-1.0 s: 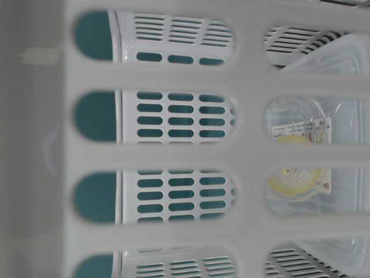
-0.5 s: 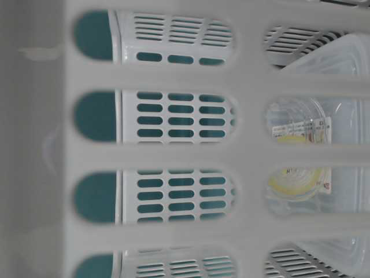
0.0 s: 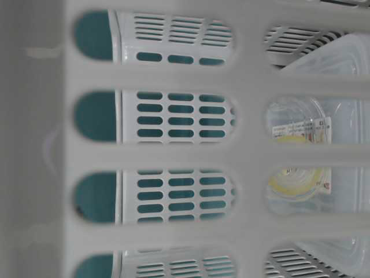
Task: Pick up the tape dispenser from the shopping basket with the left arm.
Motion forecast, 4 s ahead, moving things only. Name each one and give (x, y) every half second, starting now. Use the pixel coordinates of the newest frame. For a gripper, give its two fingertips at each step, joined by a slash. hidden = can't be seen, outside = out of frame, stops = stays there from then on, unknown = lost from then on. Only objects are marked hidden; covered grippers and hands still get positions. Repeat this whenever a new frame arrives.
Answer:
clear tape dispenser with yellow tape: (296, 149) (296, 149) (296, 149) (201, 140) hidden hidden hidden (100, 145) (103, 147)
black robot gripper: (82, 212)/(58, 194) (173, 180)/(165, 162) (295, 172)/(277, 157) (205, 167)/(196, 150) outside outside outside (104, 172)/(99, 155) (106, 173)/(102, 156)

